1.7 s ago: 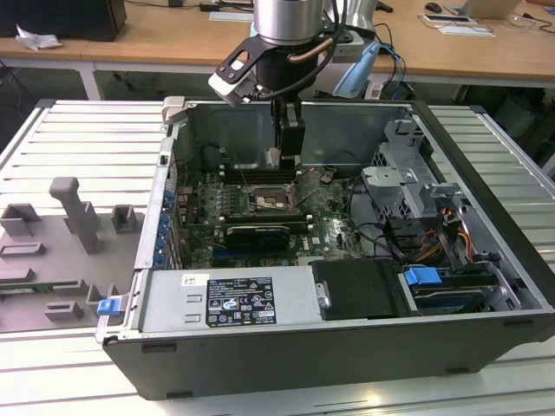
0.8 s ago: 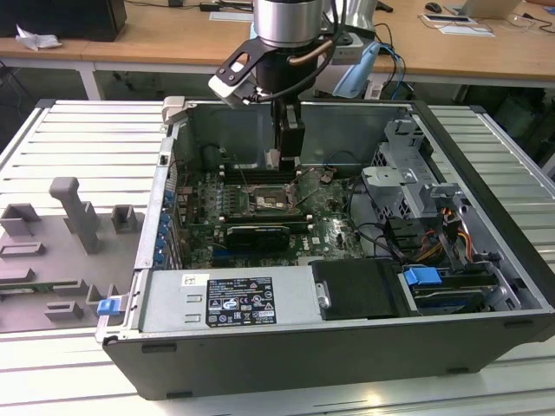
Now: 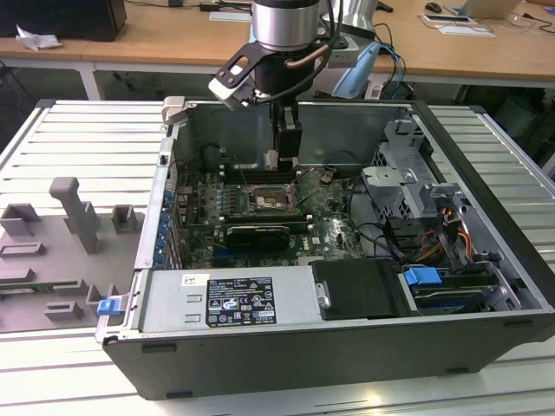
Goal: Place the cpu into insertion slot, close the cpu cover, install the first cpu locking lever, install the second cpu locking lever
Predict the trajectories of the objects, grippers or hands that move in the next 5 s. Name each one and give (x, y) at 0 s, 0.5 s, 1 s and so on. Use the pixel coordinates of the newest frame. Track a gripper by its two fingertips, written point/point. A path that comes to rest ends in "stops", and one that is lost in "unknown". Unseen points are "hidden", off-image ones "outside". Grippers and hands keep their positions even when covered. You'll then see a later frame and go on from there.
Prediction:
silver square CPU: (283, 159) (281, 162) (280, 166) (279, 171) (278, 182) (277, 185) (277, 186) (277, 187) (276, 187) (274, 188) (271, 189)
gripper: (285, 172)/(281, 154) (283, 175)/(279, 158) (282, 178)/(279, 161) (282, 183)/(279, 165) (280, 194)/(277, 177) (279, 196)/(276, 178) (279, 199)/(276, 181) (279, 199)/(276, 182) (279, 198)/(276, 181) (277, 199)/(274, 182) (275, 200)/(273, 183)

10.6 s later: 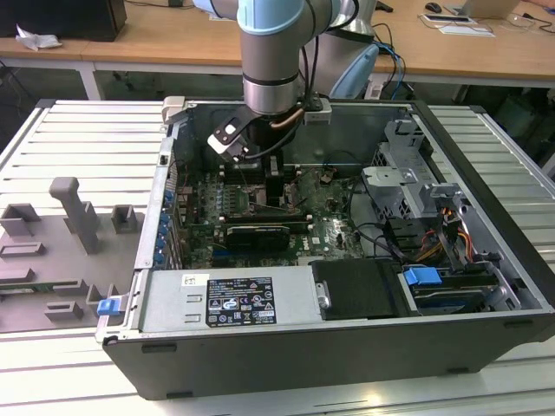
gripper: (273, 207)/(271, 187) (273, 203)/(271, 188) (272, 197)/(272, 193) stops

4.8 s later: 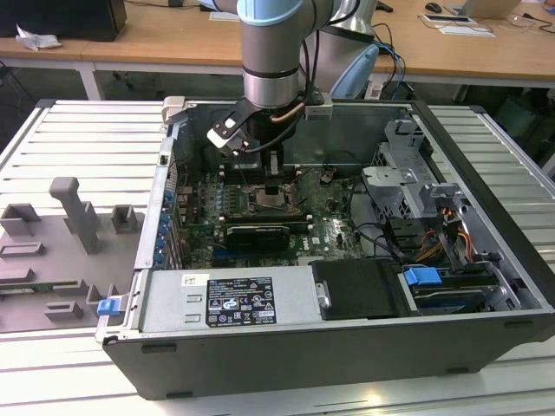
gripper: (273, 195)/(272, 193) (273, 194)/(272, 192) (273, 193)/(272, 191) (273, 193)/(272, 191) (273, 193)/(272, 191) (273, 193)/(272, 191) (273, 193)/(272, 191) (273, 191)/(273, 189) (273, 185)/(273, 183) (274, 182)/(274, 179) (278, 181)/(278, 179)

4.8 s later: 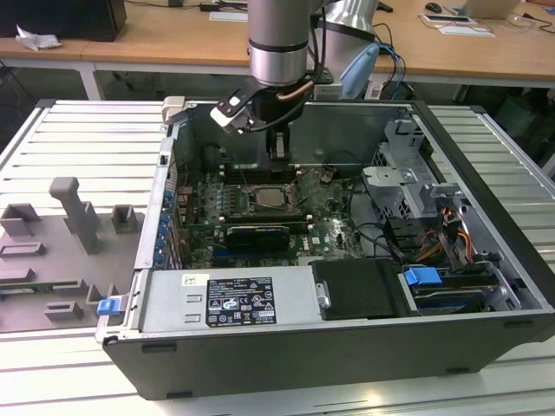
gripper: (275, 182)/(275, 179) (280, 181)/(279, 179) (281, 181)/(280, 179) (282, 181)/(282, 179) (283, 180)/(283, 178) (283, 176)/(283, 174) (284, 174)/(283, 172) (285, 173)/(285, 171) (298, 173)/(297, 170) (304, 173)/(304, 170) (309, 172)/(309, 170)

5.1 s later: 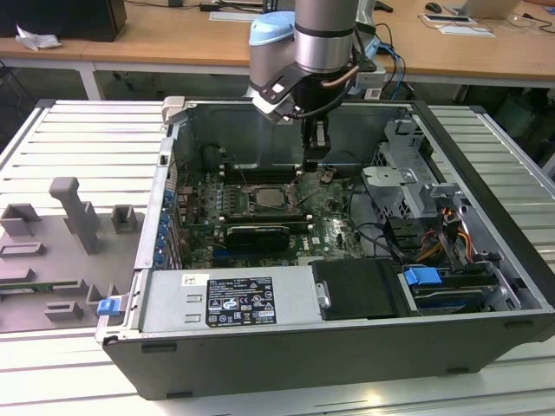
gripper: (310, 172)/(310, 170) (313, 172)/(312, 170) (315, 172)/(315, 169) (317, 171)/(317, 169) (319, 171)/(318, 169) (321, 170)/(320, 168) (322, 170)/(322, 168) (326, 170)/(325, 167) stops

